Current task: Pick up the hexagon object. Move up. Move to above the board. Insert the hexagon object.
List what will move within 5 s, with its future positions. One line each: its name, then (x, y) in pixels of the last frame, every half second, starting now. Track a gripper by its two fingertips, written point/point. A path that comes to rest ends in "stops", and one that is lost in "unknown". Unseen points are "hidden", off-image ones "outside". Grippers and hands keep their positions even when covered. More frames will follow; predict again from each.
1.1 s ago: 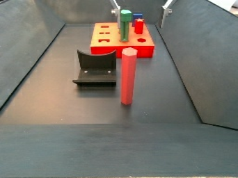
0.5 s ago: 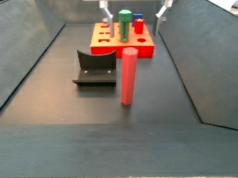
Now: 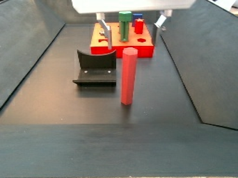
red hexagonal peg: (128, 76) (128, 76) (128, 76) (128, 76) (129, 76) (130, 75) (129, 67) (122, 49) (114, 26) (116, 11) (125, 2)
gripper: (113, 47)/(151, 45) (116, 52)/(155, 53) (115, 57)/(152, 60) (114, 65)/(150, 67) (122, 65)/(139, 66) (120, 63)/(137, 64) (119, 59)/(135, 60) (118, 36)/(138, 38) outside outside outside

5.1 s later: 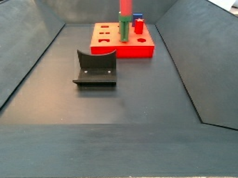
red hexagonal peg: (126, 0) hidden hidden hidden hidden (148, 0) (147, 7) (146, 13) (145, 18) (143, 18) (143, 21)
gripper: outside outside outside outside outside outside outside (141, 3)/(152, 4) (142, 6)/(153, 7) (137, 6)/(148, 7) (143, 10)/(154, 11)

